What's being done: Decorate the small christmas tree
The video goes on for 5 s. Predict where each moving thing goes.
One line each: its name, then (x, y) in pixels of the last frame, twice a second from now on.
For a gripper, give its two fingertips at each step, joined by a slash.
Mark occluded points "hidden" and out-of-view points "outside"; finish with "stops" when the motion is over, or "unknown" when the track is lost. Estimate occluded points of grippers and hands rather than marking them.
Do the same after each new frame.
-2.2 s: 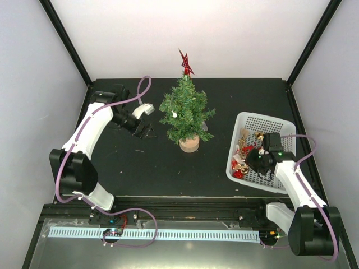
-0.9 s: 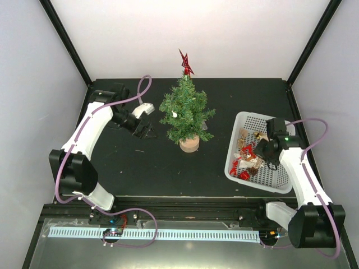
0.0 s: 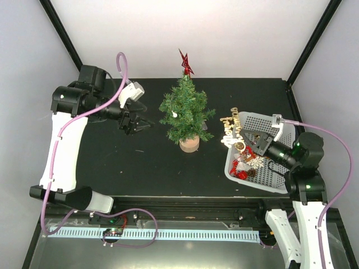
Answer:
gold Merry Christmas sign: (233, 130) (222, 141) (204, 164) (191, 168) (180, 164) (174, 165) (173, 168) (173, 169) (174, 172) (176, 178) (178, 184)
robot's left gripper: (147, 110)/(154, 125) (165, 136)/(165, 148) (155, 126)/(158, 148) (148, 133)/(151, 144) (154, 142)/(158, 156) (160, 141)/(164, 153) (164, 149)/(164, 149) (164, 150)/(164, 150) (164, 155)/(164, 155) (159, 179)/(159, 179) (156, 187)/(156, 187)
robot's right gripper: (241, 131)/(241, 131) (233, 142)/(233, 142) (211, 158)/(211, 158) (198, 164)/(198, 164) (184, 157)/(184, 157) (178, 160)/(178, 160) (178, 163)/(178, 163) (178, 163)/(179, 167) (180, 157)/(184, 164) (194, 146)/(198, 148) (206, 163)/(208, 162)

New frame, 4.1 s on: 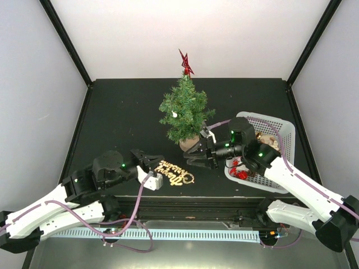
gold Merry Christmas sign: (174, 173) (176, 179) (179, 185) (182, 190) (185, 184) (188, 179) (188, 178) (189, 178) (189, 178) (189, 178) (191, 176)
robot's left gripper: (164, 158)/(164, 158) (158, 182)/(158, 182) (158, 186)/(158, 186) (165, 186)/(165, 186) (169, 179)/(169, 179) (171, 180)/(171, 180) (171, 181)/(171, 181) (171, 180)/(171, 180) (172, 180)/(172, 180) (172, 180)/(172, 180) (173, 170)/(167, 186)
robot's right gripper: (184, 155)/(187, 162) (197, 144)/(200, 145) (204, 167)/(206, 166) (198, 179)/(201, 177) (198, 176)/(204, 172) (205, 167)/(210, 164) (196, 174)/(201, 169) (195, 177)/(200, 172) (195, 177)/(198, 175) (196, 175)/(196, 175) (201, 173)/(201, 173)

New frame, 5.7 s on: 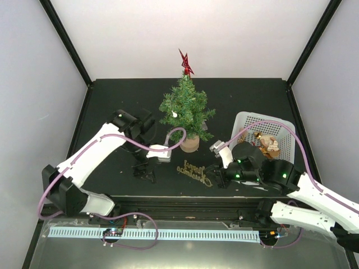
gold Merry Christmas sign: (195, 173) (182, 136) (177, 102) (181, 95) (177, 100) (175, 103) stops
robot's left gripper: (160, 164)/(156, 182) (146, 164)/(146, 182) stops
robot's right gripper: (204, 172)/(204, 172) (194, 136)/(194, 136) (188, 101)/(188, 101) (192, 97)/(192, 97) (189, 101)/(189, 101) (189, 103)/(189, 103) (188, 107)/(193, 105) (191, 105)/(191, 105) (193, 107)/(193, 107) (191, 110)/(192, 110) (191, 113)/(195, 111)

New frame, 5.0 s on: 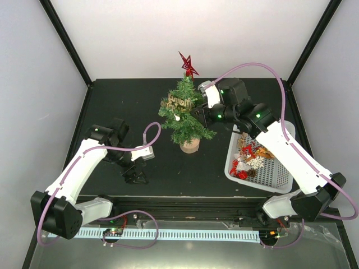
robot's left gripper: (145, 165)/(148, 182) (145, 166)/(148, 182) (145, 165)/(148, 182) (137, 158)/(144, 171) (134, 153)/(143, 164) (134, 155)/(143, 166) (134, 157)/(143, 167) (133, 158)/(142, 168) stops
robot's right gripper: (191, 113)/(195, 111) (193, 111)/(200, 108) (214, 115)/(223, 112) (245, 134)/(253, 137) (255, 135)/(260, 138) (254, 133)/(258, 136) (253, 140)/(257, 143) (255, 143)/(260, 147) (258, 146)/(263, 150) (257, 146)/(261, 149) (258, 147)/(259, 148)

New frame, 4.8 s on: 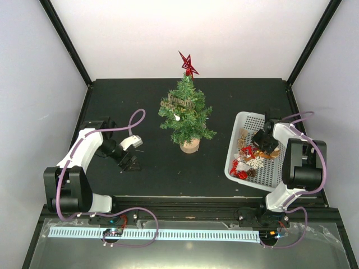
red berry sprig: (255, 145) (258, 140) (236, 124) (215, 124) (204, 132) (198, 131) stops
robot's right gripper: (258, 147)/(259, 148) (263, 140)/(263, 141) (238, 119)/(239, 120) (217, 117)/(218, 118) (210, 131)/(211, 131) (201, 127)/(202, 127) (199, 125)/(200, 125) (195, 127)/(198, 127) (200, 123)/(207, 123) (220, 131)/(223, 132) (240, 147)/(245, 150)

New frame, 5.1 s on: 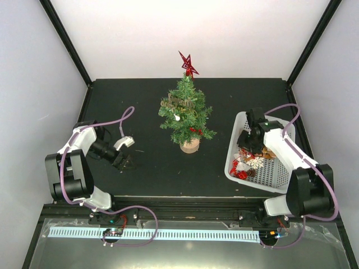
gold berry sprig: hidden (241, 143) hidden hidden hidden (245, 96) (211, 89) (199, 97) (199, 100) (209, 141) (218, 159)
robot's right gripper: (241, 146)/(247, 149) (240, 140)/(245, 142) (239, 143)/(243, 145) (242, 144)/(243, 145) (249, 133)/(250, 134) (246, 105)/(248, 106) (212, 96)/(214, 97) (200, 103)/(201, 104) (200, 108)/(202, 108) (201, 103)/(204, 104) (209, 113)/(215, 114)

